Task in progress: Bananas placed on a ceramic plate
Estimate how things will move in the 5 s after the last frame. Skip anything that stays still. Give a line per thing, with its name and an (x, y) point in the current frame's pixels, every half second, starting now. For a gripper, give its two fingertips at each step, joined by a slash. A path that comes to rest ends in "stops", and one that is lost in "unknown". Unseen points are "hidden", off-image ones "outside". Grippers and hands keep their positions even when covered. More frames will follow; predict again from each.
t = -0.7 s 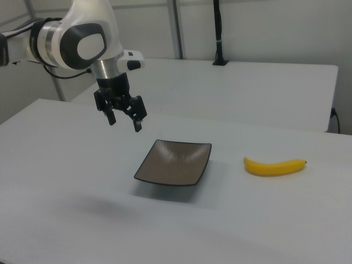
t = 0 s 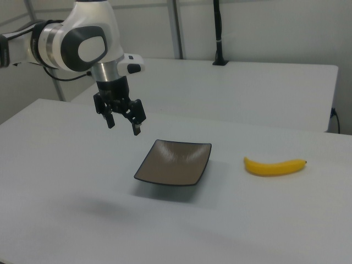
yellow banana: (274, 168) (274, 168) (274, 168) (274, 168) (274, 168) (274, 167) (272, 166) (270, 164) (255, 152) (230, 138) (186, 142)
gripper: (137, 134)/(114, 128) (144, 132)/(122, 124) (181, 132)/(163, 120) (226, 146)/(210, 130) (259, 157)/(247, 138) (272, 172)/(260, 152) (273, 178)/(263, 160) (273, 172)/(268, 166) (276, 151)/(272, 145) (240, 143)/(236, 138) (192, 145)/(187, 141)

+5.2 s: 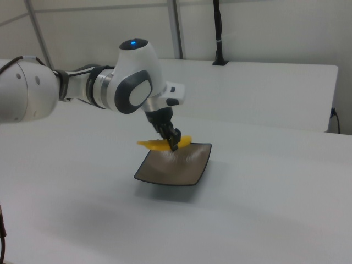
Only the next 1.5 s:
yellow banana: (166, 144) (166, 151) (167, 159) (168, 166)
gripper: (175, 150)/(169, 146) (174, 154)/(158, 142) (152, 149)/(130, 142) (130, 136)/(106, 131)

